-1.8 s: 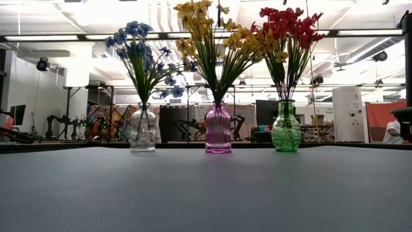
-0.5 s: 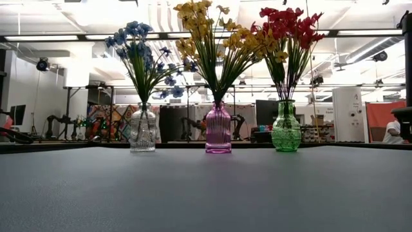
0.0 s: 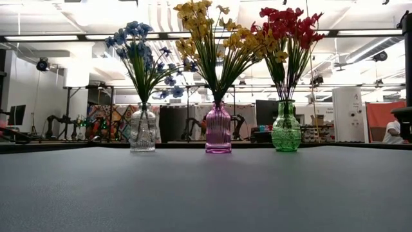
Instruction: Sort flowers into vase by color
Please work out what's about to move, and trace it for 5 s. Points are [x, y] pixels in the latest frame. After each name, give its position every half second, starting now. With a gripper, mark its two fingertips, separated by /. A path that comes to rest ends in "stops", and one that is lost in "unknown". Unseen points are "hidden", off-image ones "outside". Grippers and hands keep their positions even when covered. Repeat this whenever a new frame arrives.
blue flower bunch: [137, 1] [142, 2] [139, 10] [136, 18] [133, 26] [130, 34] [128, 39] [131, 43] [132, 46] [132, 47] [134, 53]
robot's left gripper: outside outside [142, 6]/[142, 6] [140, 30]/[141, 30] [135, 45]/[135, 45] [133, 50]/[133, 50] [132, 52]/[132, 52] [136, 50]/[137, 50] [137, 59]/[137, 59] [138, 58]/[138, 58] [142, 67]/[142, 67]

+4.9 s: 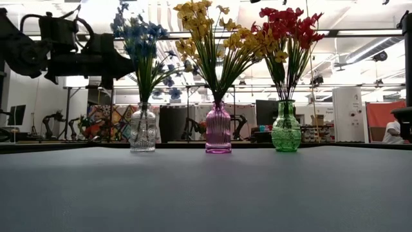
blue flower bunch: [134, 52] [135, 56] [137, 60] [137, 65] [138, 68] stops
robot's left gripper: [142, 66]/[142, 65] [144, 69]/[144, 69] [144, 73]/[144, 73] [146, 82]/[146, 82] [146, 87]/[146, 87] [146, 86]/[146, 84] [146, 90]/[146, 85] [143, 97]/[144, 91] [139, 100]/[140, 94] [135, 100]/[136, 92] [128, 104]/[130, 94]

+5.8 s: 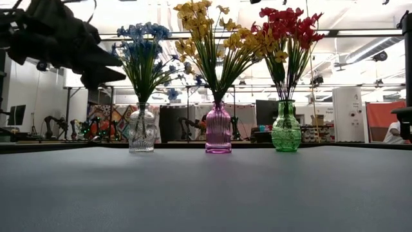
robot's left gripper: [125, 77]/[122, 66] [120, 66]/[110, 52] [111, 63]/[95, 44] [115, 63]/[99, 49] [117, 72]/[107, 67] [109, 68]/[104, 66] [98, 60]/[98, 60] [99, 65]/[99, 65] [106, 76]/[106, 76] [107, 83]/[107, 83] [107, 88]/[107, 88]
robot's right gripper: outside outside outside outside/[255, 1] outside/[270, 6] [302, 4]/[297, 13] outside/[325, 10] [333, 23]/[322, 33] [330, 28]/[319, 41] stops

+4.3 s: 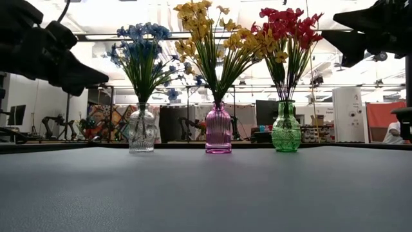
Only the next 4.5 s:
robot's left gripper: [107, 81]/[107, 81] [107, 86]/[107, 86] stops

